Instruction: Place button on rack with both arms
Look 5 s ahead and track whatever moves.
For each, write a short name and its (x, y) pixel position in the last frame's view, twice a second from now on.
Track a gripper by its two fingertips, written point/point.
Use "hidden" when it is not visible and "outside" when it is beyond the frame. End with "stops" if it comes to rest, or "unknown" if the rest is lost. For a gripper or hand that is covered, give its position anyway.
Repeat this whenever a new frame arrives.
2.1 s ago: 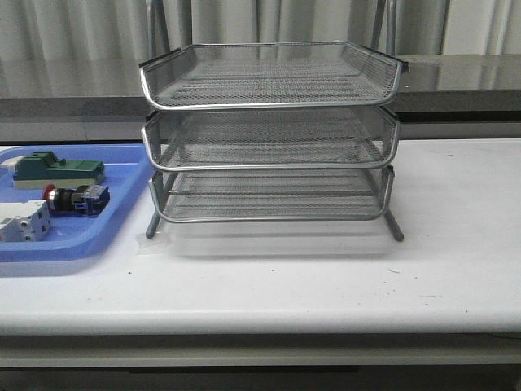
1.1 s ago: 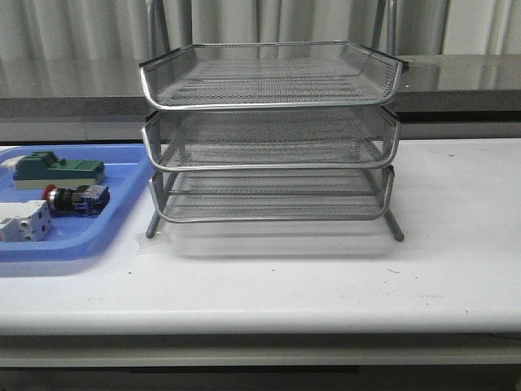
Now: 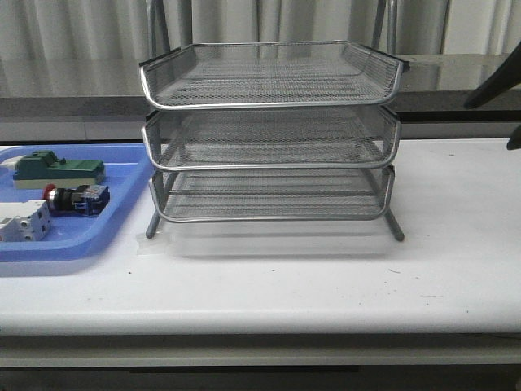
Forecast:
silver wire mesh tray: (271, 138) (271, 138) (271, 138) (269, 136) (268, 139) (269, 157) (273, 174) (274, 181) stops
robot's right gripper: (485, 102)/outside (417, 109)/(447, 142) (370, 140)/(397, 169) (359, 148)/(383, 172) (365, 156)/(373, 166) (389, 204)/(399, 216) (420, 233)/(432, 246) (427, 223)/(466, 259) (455, 148)/(499, 187) outside outside

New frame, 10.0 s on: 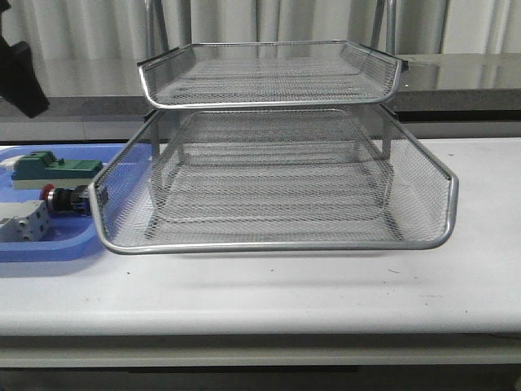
red-capped push button switch: (76, 200) (76, 200) (76, 200) (75, 200) (73, 194) (71, 184) (70, 175) (58, 131) (33, 70) (103, 94) (192, 126)
robot's left gripper: (10, 89)/(32, 107) (66, 145)/(73, 170) (71, 173)/(75, 200) (78, 183)/(82, 211) (79, 184)/(83, 212) (80, 197)/(83, 221) (80, 194)/(81, 206) (67, 135)/(68, 145) (37, 68)/(42, 77) (54, 52)/(55, 61) (206, 117)/(207, 131)

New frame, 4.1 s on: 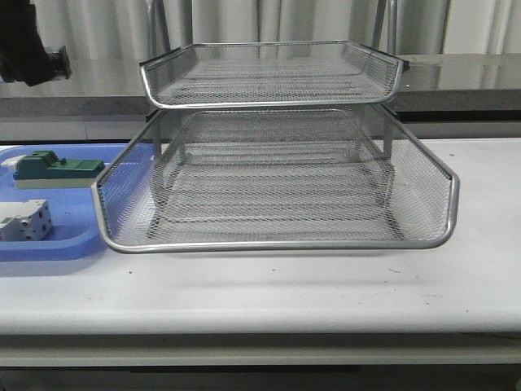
red-capped push button switch: (26, 66) (115, 98) (205, 130) (249, 152) (254, 164) stops
robot's left gripper: (29, 65)/(34, 74) (74, 55)/(74, 64) (225, 126)/(227, 141) (263, 152)/(269, 171) (264, 147)/(272, 173) (251, 69)/(263, 89) outside outside outside stops

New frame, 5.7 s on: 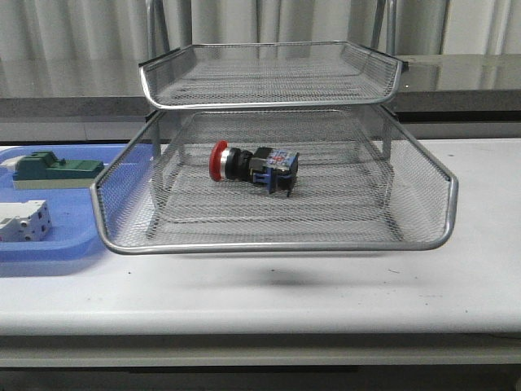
red-capped push button switch: (255, 167) (255, 167) (255, 167) (255, 165) (255, 150) (256, 125) stops
silver wire mesh tray: (274, 181) (274, 181) (274, 181) (274, 179) (272, 164) (271, 138) stops
robot's right gripper: outside outside (401, 185)/(401, 185) (322, 298)/(322, 298) (289, 259)/(289, 259) (306, 194)/(306, 194) (308, 177)/(308, 177) (435, 84)/(435, 84) outside outside outside

